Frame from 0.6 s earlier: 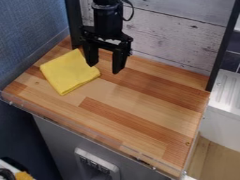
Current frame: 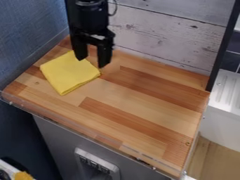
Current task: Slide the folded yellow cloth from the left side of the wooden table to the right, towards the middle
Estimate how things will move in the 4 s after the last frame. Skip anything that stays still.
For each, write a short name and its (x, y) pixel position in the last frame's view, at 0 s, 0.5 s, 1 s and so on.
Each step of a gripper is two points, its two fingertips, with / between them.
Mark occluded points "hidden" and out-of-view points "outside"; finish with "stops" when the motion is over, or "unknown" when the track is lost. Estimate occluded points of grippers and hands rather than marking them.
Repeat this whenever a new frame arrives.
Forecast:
folded yellow cloth: (69, 71) (69, 71) (69, 71) (69, 71) (69, 71) (72, 73) (84, 78) (104, 87) (116, 97)
black robot gripper: (83, 59)/(101, 67) (78, 62)/(91, 66) (73, 64)/(82, 65) (69, 67)/(74, 66) (70, 74)/(74, 73) (76, 78)/(80, 77) (88, 82)/(91, 82) (108, 91)/(111, 91) (120, 100)/(123, 101)

